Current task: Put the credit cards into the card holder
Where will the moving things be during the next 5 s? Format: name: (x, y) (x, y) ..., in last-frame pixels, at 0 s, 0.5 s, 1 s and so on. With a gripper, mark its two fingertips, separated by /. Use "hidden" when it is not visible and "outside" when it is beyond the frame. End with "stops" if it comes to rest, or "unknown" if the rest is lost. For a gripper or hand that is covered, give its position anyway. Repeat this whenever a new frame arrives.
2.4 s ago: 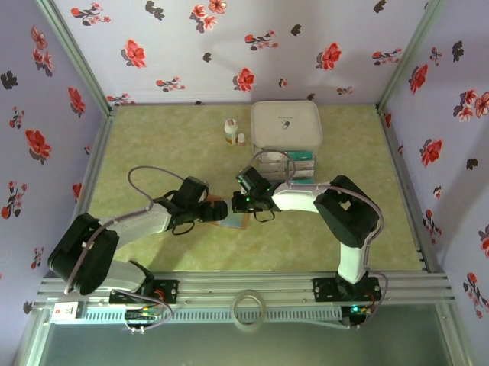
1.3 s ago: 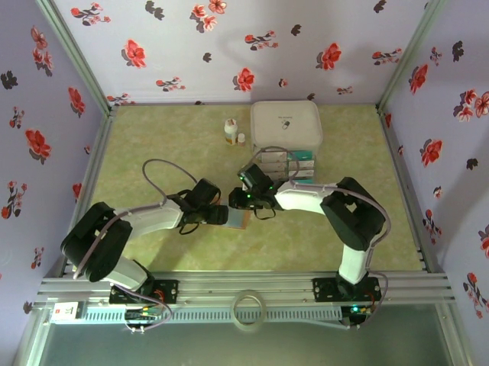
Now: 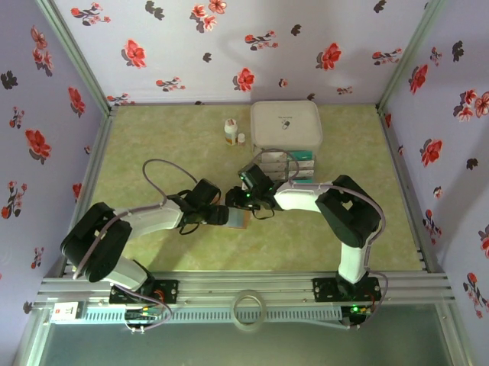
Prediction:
brown card holder with clear sleeves: (225, 213) (224, 213) (224, 213) (224, 213) (224, 213) (225, 213) (240, 214) stops
robot's left gripper: (202, 213)/(223, 214) (190, 201)/(215, 200) (180, 200)/(206, 196) (180, 200)/(206, 196) (181, 204)/(207, 200) (183, 208)/(209, 204) (190, 211)/(215, 208) (198, 206)/(223, 201) (205, 189)/(228, 174) (205, 178)/(225, 154) (203, 175)/(221, 149)
robot's right gripper: (228, 202)/(235, 203) (223, 200)/(230, 202) (207, 197)/(215, 199) (208, 197)/(217, 199) (247, 203)/(259, 203) (257, 210)/(258, 210) (272, 207)/(272, 207) (272, 211)/(279, 211) (281, 180)/(295, 182) (273, 176)/(286, 176) (269, 181)/(282, 180)

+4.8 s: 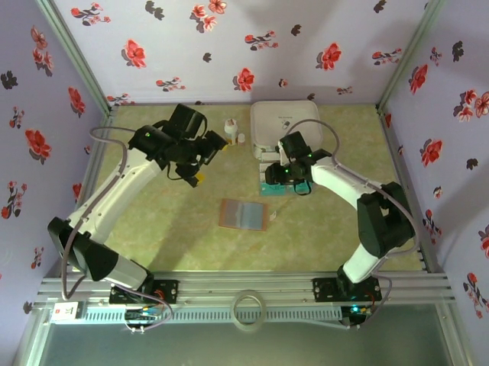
robot's left gripper: (203, 175)/(222, 149) (202, 177)/(220, 151) (202, 173)/(220, 147) (197, 188)/(217, 166) (191, 198)/(210, 178) (192, 202)/(211, 183) stops
robot's right gripper: (270, 179)/(282, 178) (268, 182)/(280, 182) (269, 180)/(281, 179) (262, 179)/(273, 175) (262, 184)/(273, 178) (265, 187)/(274, 180) (265, 188)/(274, 180) (264, 183)/(273, 174) (267, 189)/(275, 180) stops

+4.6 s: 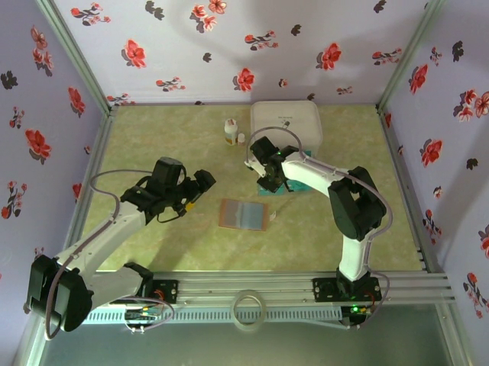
teal credit card: (270, 188) (269, 188) (266, 187) (264, 187) (263, 187) (263, 186) (263, 184) (260, 187) (260, 192) (259, 196) (254, 197)
robot's left gripper: (194, 201)/(212, 182) (195, 201)/(212, 182) (195, 201)/(213, 182) (195, 201)/(213, 183) (195, 201)/(213, 183) (196, 202)/(214, 184) (196, 205)/(215, 189) (190, 206)/(214, 197) (198, 206)/(224, 206) (199, 209)/(225, 211) (199, 211)/(225, 213)
robot's right gripper: (270, 186)/(273, 181) (269, 186)/(271, 182) (264, 183)/(266, 180) (262, 184)/(266, 180) (265, 183)/(265, 183) (265, 183)/(265, 183) (263, 180)/(263, 180) (259, 178)/(259, 178) (265, 192)/(265, 192) (266, 196)/(266, 196) (261, 198)/(261, 198)

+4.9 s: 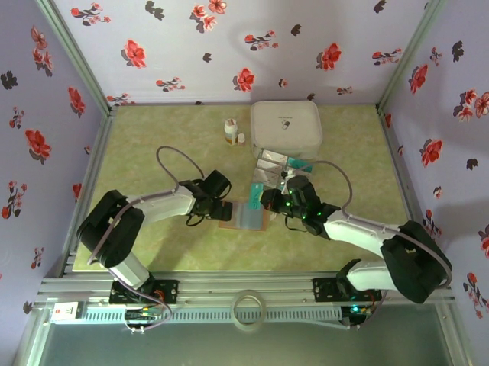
teal credit card: (255, 196) (251, 199) (247, 202) (246, 204) (245, 206) (243, 207) (242, 209) (241, 211) (242, 213) stops
robot's right gripper: (261, 196)/(261, 196) (256, 202)/(256, 202) (253, 202)/(253, 202) (252, 205)/(252, 205) (251, 206)/(251, 206) (249, 207)/(249, 207) (248, 209)/(248, 209) (247, 211)/(247, 211) (248, 213)/(248, 213) stops

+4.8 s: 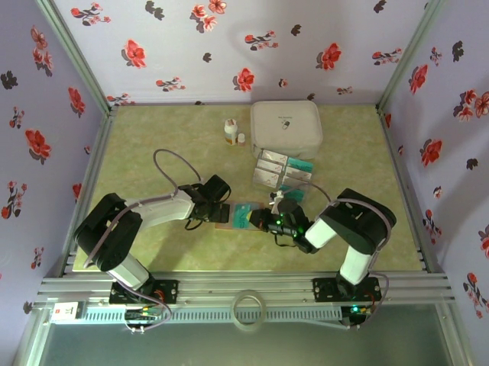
teal credit card: (241, 216) (241, 215) (240, 215) (240, 215) (240, 215) (239, 215) (233, 215) (229, 215) stops
robot's left gripper: (196, 212)/(222, 214) (196, 212)/(222, 214) (191, 211)/(218, 213) (179, 209)/(207, 209) (179, 211)/(206, 212) (181, 212)/(208, 213) (182, 212)/(209, 213) (182, 211)/(209, 213) (177, 210)/(205, 210) (176, 209)/(204, 208) (191, 208)/(218, 206)
robot's right gripper: (249, 216)/(249, 216) (245, 215)/(245, 215) (240, 208)/(249, 212) (250, 201)/(252, 202) (250, 212)/(250, 212) (250, 214)/(250, 214) (242, 212)/(242, 212) (233, 213)/(233, 213) (237, 214)/(237, 214) (247, 205)/(250, 205) (251, 201)/(251, 201)

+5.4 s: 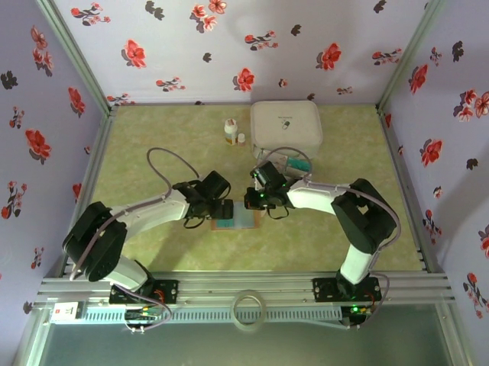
robot's left gripper: (200, 211)/(227, 210) (204, 211)/(231, 211) (206, 213)/(233, 213) (209, 216)/(235, 217) (209, 218)/(235, 219) (208, 218)/(234, 219) (208, 218)/(234, 219) (208, 218)/(234, 219) (208, 218)/(234, 219) stops
robot's right gripper: (247, 203)/(247, 203) (246, 205)/(246, 205) (242, 207)/(242, 207) (241, 208)/(241, 208) (241, 207)/(241, 207) (238, 199)/(246, 200) (241, 205)/(249, 206) (239, 204)/(247, 206) (237, 203)/(244, 205) (238, 204)/(247, 207) (240, 201)/(250, 203)

